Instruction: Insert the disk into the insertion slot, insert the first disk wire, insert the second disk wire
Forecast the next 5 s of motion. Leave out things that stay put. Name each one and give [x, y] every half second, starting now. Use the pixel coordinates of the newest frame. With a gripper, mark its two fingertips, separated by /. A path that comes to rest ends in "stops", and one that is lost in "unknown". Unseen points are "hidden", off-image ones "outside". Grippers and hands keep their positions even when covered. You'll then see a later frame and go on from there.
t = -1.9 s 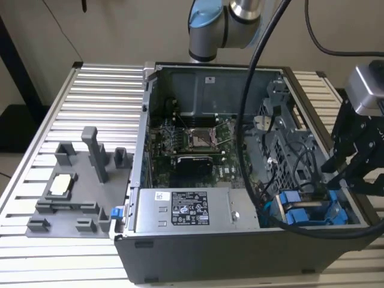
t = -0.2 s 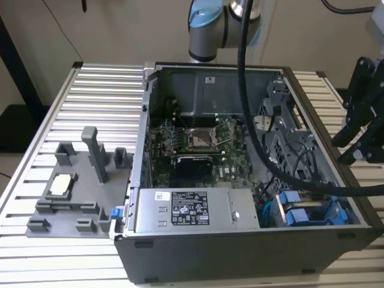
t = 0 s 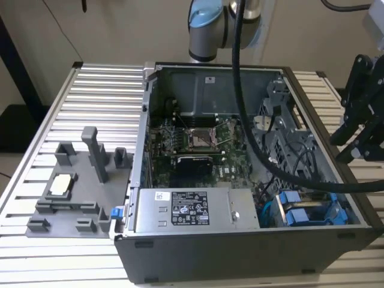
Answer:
gripper: [330, 147]/[334, 159] [320, 145]/[323, 158] [305, 141]/[308, 153] [295, 133]/[298, 144] [289, 125]/[292, 136] [284, 117]/[286, 127] [276, 112]/[278, 121] [271, 113]/[273, 122] [268, 111]/[270, 119] [270, 115]/[272, 123] [274, 113]/[277, 121]

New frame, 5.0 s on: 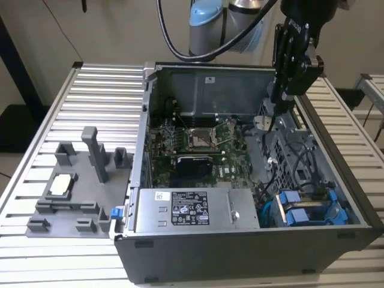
gripper: [274, 113]/[277, 121] [273, 116]/[276, 123] [273, 116]/[276, 123] [272, 117]/[275, 124] [271, 117]/[274, 124] [272, 119]/[274, 123] [272, 120]/[274, 122] [274, 123]/[275, 125] [276, 126]/[276, 128] [279, 130]/[280, 132] [283, 134]/[283, 137]

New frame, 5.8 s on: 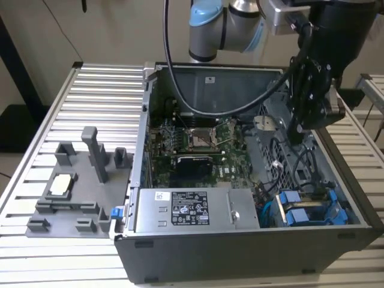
black disk cable with connector: [274, 152] [275, 152] [276, 153] [278, 153] [279, 154] [281, 155] [282, 155] [284, 156] [286, 157] stops
gripper: [288, 143]/[289, 145] [292, 148]/[292, 151] [295, 154]/[296, 157] [295, 154]/[296, 157] [292, 156]/[292, 159] [289, 158]/[290, 161] [294, 159]/[295, 162] [302, 160]/[303, 163] [309, 161]/[310, 164] [314, 164]/[315, 166] [313, 165]/[314, 168]

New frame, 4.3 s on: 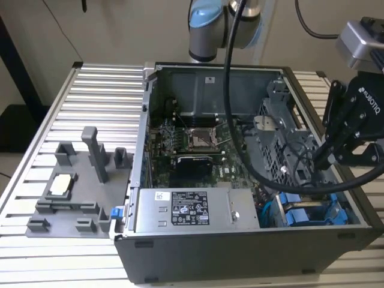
gripper: [313, 162]/[313, 165] [313, 165]/[314, 168] [313, 165]/[314, 168] [313, 166]/[314, 169] [311, 168]/[312, 171] [310, 171]/[311, 174] [309, 174]/[309, 177] [307, 176]/[307, 179] [306, 177]/[307, 180] [308, 179]/[308, 182] [308, 182]/[309, 185]

